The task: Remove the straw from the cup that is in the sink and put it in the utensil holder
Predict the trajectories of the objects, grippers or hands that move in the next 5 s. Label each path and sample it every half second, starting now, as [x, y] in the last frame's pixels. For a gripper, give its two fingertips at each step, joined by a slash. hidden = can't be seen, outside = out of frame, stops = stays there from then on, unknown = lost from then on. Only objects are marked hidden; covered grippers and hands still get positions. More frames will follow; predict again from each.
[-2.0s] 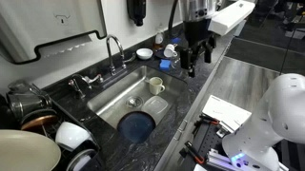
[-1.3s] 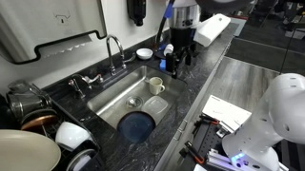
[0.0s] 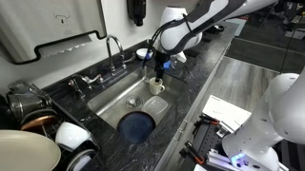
clear straw: [151, 84] [151, 84] [151, 84] [151, 84] [151, 84] [151, 84] [151, 83] [151, 81] [151, 76] [154, 69] [155, 64]
gripper: [156, 71]/[157, 81] [153, 69]/[154, 78] [147, 68]/[147, 77] [146, 66]/[147, 76] [146, 70]/[147, 79] [145, 74]/[147, 82] [145, 76]/[146, 80] [145, 76]/[145, 77] [144, 69]/[144, 70] [147, 60]/[147, 61] [151, 50]/[152, 50]

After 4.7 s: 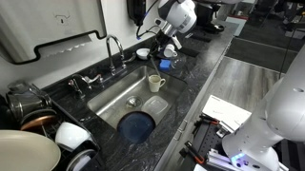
clear straw: [155, 67] [155, 62] [153, 63] [148, 65] [135, 67] [115, 73] [100, 87] [92, 105] [84, 120] [77, 129] [77, 137]
gripper: [149, 57]/[149, 58] [151, 47]/[152, 47] [147, 49]/[148, 50] [147, 51]/[148, 52] [132, 46]/[134, 47] [111, 49]/[114, 51] [95, 67]/[99, 69] [85, 90]/[90, 93] [76, 102]/[82, 105] [68, 112]/[74, 115] [68, 127]/[74, 129]

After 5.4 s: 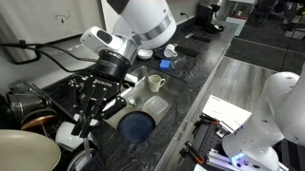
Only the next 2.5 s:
clear straw: [86, 141] [90, 139] [94, 137] [98, 135] [101, 133] [101, 133]
gripper: [78, 133]/[84, 135] [80, 141]/[89, 143] [70, 135]/[101, 141] [71, 119]/[109, 124] [85, 108]/[120, 110] [103, 85]/[133, 88]

